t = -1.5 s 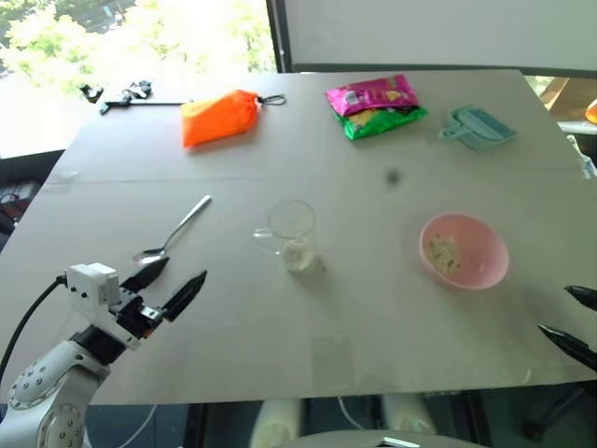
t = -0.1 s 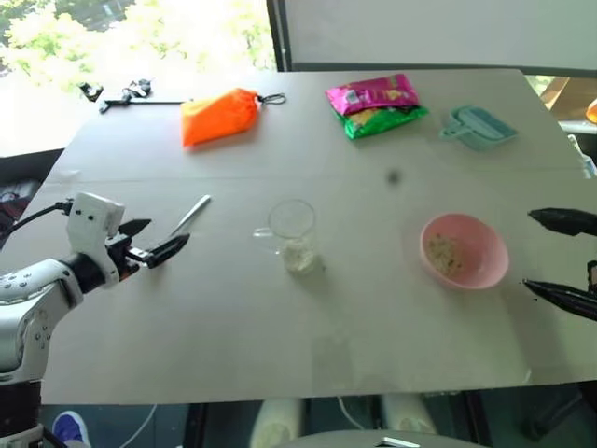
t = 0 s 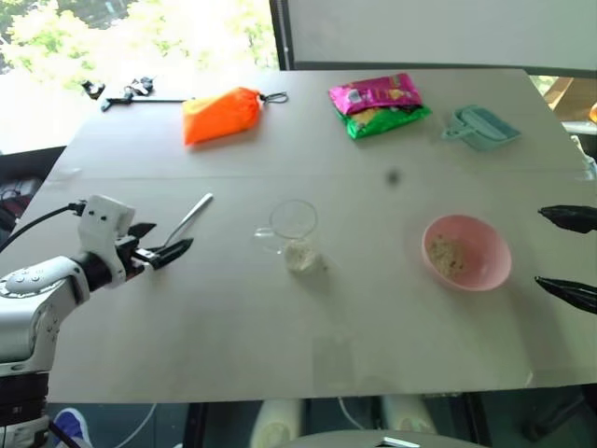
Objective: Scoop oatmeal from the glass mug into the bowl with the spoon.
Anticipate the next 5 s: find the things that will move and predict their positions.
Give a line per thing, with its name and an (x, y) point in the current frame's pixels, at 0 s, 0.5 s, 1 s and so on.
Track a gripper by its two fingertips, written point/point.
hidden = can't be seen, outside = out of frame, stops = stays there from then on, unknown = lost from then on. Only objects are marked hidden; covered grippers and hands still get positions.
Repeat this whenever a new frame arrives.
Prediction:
metal spoon: (174, 232) (174, 232) (174, 232) (174, 231) (174, 230) (174, 229) (187, 145) (315, 95) (368, 119) (377, 121) (375, 121)
left gripper: (157, 224)/(194, 239) (157, 230)/(194, 243) (157, 235)/(193, 246) (161, 235)/(188, 244) (167, 234)/(181, 240) (172, 233)/(176, 236) (188, 148)/(191, 152) (304, 107)/(308, 115) (348, 125)/(352, 132) (355, 127)/(359, 134) (354, 125)/(359, 137)
right gripper: (538, 211)/(534, 278) (537, 209)/(533, 275) (536, 207)/(531, 273) (533, 207)/(527, 272) (528, 208)/(522, 271) (524, 207)/(518, 270) (522, 197)/(508, 255) (496, 158)/(463, 191) (397, 112)/(400, 125) (388, 96)/(391, 109) (390, 95)/(393, 103)

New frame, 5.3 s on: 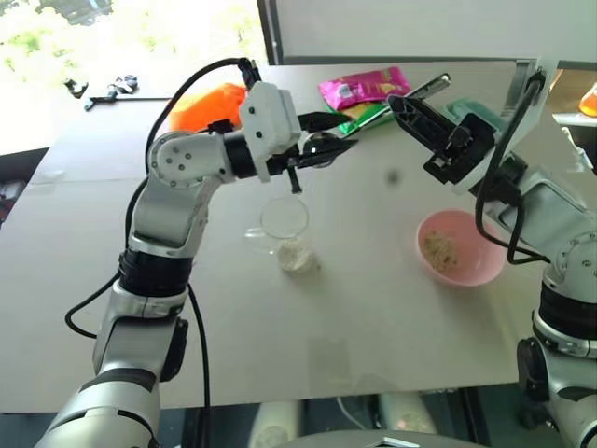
metal spoon: (373, 119) (422, 115) (462, 111) (463, 114) (464, 115) (438, 117) (419, 122) (418, 128) (418, 131) (392, 118) (382, 121)
glass mug: (285, 237) (285, 237) (289, 236) (291, 235) (291, 240) (293, 220) (297, 208) (299, 209) (299, 209) (307, 192) (336, 172)
left gripper: (354, 119)/(359, 141) (275, 183)/(289, 197) (215, 238)/(236, 246) (239, 234)/(260, 243) (260, 229)/(271, 233) (264, 210)/(270, 212) (257, 202)/(278, 207) (255, 200)/(283, 208) (268, 196)/(274, 198) (275, 175)/(282, 178) (306, 149)/(312, 152)
right gripper: (388, 97)/(391, 104) (440, 93)/(443, 101) (483, 91)/(485, 99) (484, 95)/(486, 103) (484, 96)/(486, 104) (457, 96)/(459, 104) (436, 100)/(439, 108) (435, 107)/(437, 115) (435, 109)/(437, 118) (407, 94)/(409, 103) (389, 101)/(393, 109)

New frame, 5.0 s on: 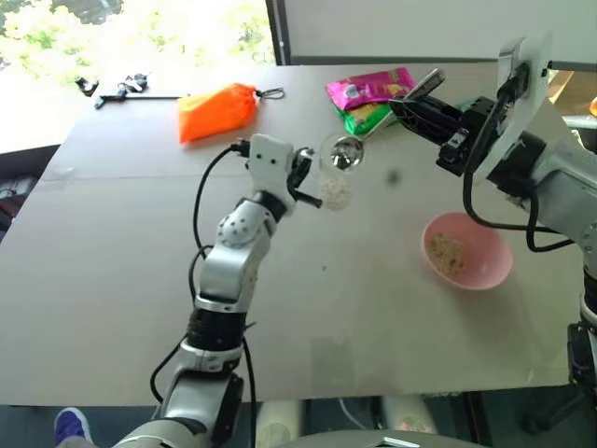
metal spoon: (382, 121) (368, 158) (372, 149) (376, 141) (373, 152) (385, 146) (424, 142) (435, 146) (436, 144) (445, 140) (456, 138)
glass mug: (336, 172) (360, 174) (359, 175) (357, 175) (357, 175) (362, 177) (391, 181) (403, 184) (399, 186) (392, 187) (391, 187)
left gripper: (306, 149)/(312, 152) (335, 142)/(340, 146) (333, 145)/(339, 148) (331, 147)/(337, 150) (332, 147)/(337, 149) (337, 150)/(342, 152) (370, 152)/(375, 155) (382, 155)/(388, 157) (379, 157)/(384, 160) (373, 159)/(378, 162) (372, 160)/(377, 163)
right gripper: (389, 101)/(393, 109) (363, 147)/(362, 158) (370, 132)/(372, 141) (378, 117)/(382, 125) (371, 132)/(375, 140) (391, 124)/(393, 131) (434, 117)/(435, 125) (446, 122)/(447, 130) (449, 121)/(451, 128) (462, 115)/(464, 122) (475, 111)/(477, 119)

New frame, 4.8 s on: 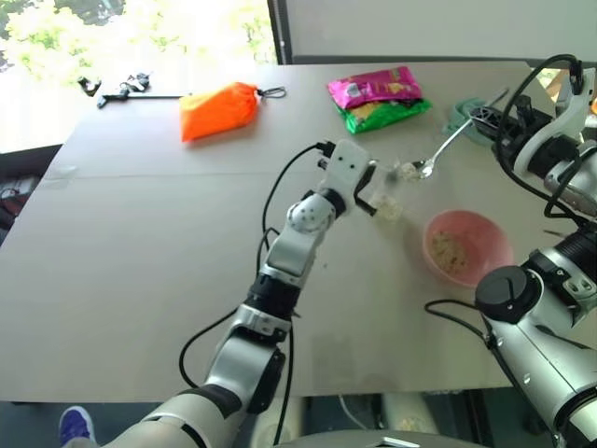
metal spoon: (451, 137) (464, 138) (476, 139) (490, 149) (509, 197) (514, 198) (513, 199) (470, 151) (432, 111) (407, 114) (352, 166)
glass mug: (391, 187) (392, 188) (392, 189) (392, 190) (389, 190) (381, 185) (374, 182) (371, 184) (366, 186) (354, 188) (339, 189)
left gripper: (371, 160)/(377, 162) (372, 161)/(378, 164) (373, 162)/(379, 165) (373, 163)/(379, 166) (370, 161)/(376, 164) (361, 156)/(367, 159) (352, 152)/(357, 155) (349, 156)/(354, 159) (344, 159)/(349, 162) (331, 160)/(337, 163) (312, 166)/(319, 168)
right gripper: (470, 111)/(472, 119) (483, 111)/(485, 119) (495, 111)/(498, 119) (509, 121)/(512, 129) (525, 170)/(528, 178) (524, 170)/(528, 178) (513, 170)/(517, 177) (477, 120)/(480, 128) (446, 77)/(448, 87) (418, 80)/(420, 89) (345, 130)/(351, 140)

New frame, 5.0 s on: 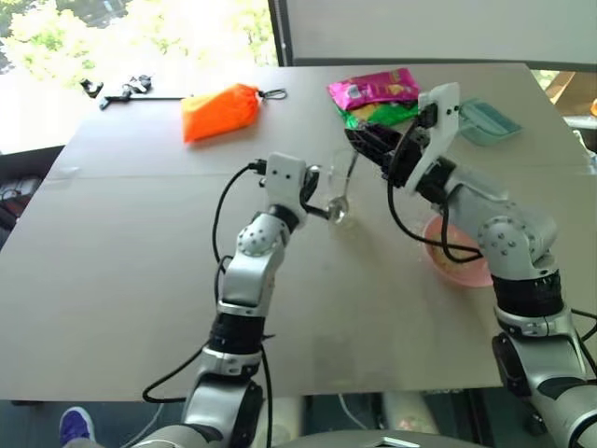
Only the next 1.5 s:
metal spoon: (352, 166) (323, 176) (294, 186) (276, 191)
glass mug: (339, 189) (314, 194) (289, 199) (274, 202)
left gripper: (312, 166)/(319, 168) (274, 183)/(294, 187) (236, 199)/(269, 206) (207, 221)/(248, 231)
right gripper: (345, 130)/(351, 140) (427, 167)/(417, 181) (509, 204)/(483, 223) (563, 236)/(530, 261)

